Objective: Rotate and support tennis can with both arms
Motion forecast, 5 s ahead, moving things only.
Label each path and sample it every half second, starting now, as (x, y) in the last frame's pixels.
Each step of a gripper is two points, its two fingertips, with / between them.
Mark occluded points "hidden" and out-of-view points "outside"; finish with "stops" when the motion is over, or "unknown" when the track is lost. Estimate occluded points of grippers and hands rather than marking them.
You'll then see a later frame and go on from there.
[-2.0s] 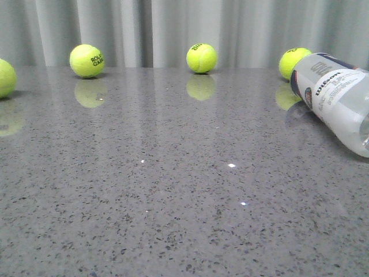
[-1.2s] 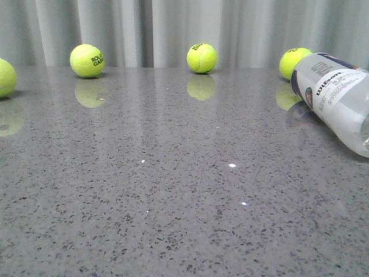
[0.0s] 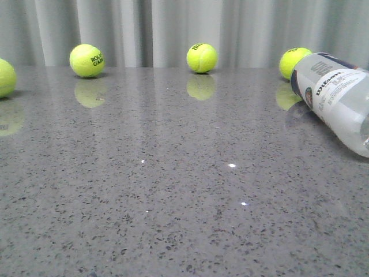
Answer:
white Wilson tennis can: (340, 100) (340, 100) (340, 100) (340, 96) (326, 65) (299, 65) (270, 73) (240, 81) (234, 89) (233, 97) (232, 95)
robot's right gripper: outside outside (354, 47)/outside (326, 88)/outside (316, 60)/(354, 71) (255, 54)/(265, 47) (243, 67)/(237, 52) (240, 92)/(234, 77) (239, 98)/(232, 83) (239, 102)/(232, 84) (237, 84)/(229, 67)

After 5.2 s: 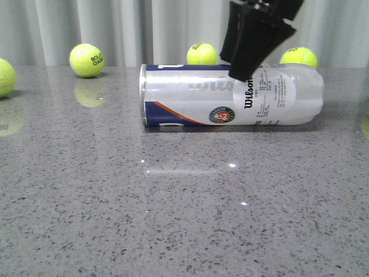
white Wilson tennis can: (231, 95) (231, 95) (231, 96) (236, 104) (252, 127) (263, 151) (264, 154) (259, 142) (246, 120) (240, 109) (243, 113)
robot's left gripper: outside outside outside outside outside outside outside outside outside outside/(26, 13) (92, 89)/(109, 45)
robot's right gripper: (233, 66)/(230, 55) (232, 33)/(232, 33) outside outside outside outside outside stops

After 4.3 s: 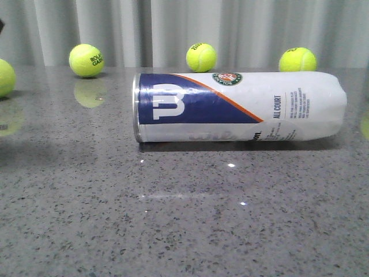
white Wilson tennis can: (239, 107) (242, 112) (244, 116) (242, 111) (218, 66) (194, 21) (156, 20) (108, 47) (116, 45) (121, 44) (145, 44)
robot's left gripper: outside (54, 70)/(73, 26) (139, 113)/(155, 69) (159, 96)/(163, 84) (163, 66)/(164, 63) outside outside outside outside outside outside

